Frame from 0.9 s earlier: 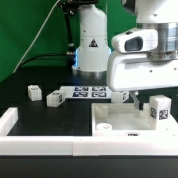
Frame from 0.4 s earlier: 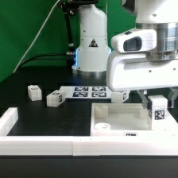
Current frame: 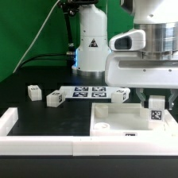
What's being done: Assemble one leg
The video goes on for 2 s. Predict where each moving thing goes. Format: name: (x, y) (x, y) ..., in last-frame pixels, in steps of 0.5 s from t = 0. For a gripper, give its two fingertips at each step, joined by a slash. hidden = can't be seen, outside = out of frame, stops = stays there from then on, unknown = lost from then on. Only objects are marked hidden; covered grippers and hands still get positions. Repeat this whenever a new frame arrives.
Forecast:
white table leg with markers: (157, 113) (159, 114) (160, 114) (160, 114) (159, 116)
gripper: (149, 107)/(164, 108) (153, 106)/(165, 110) (158, 105)/(162, 111) (161, 105)/(160, 110) (161, 104)/(160, 112)

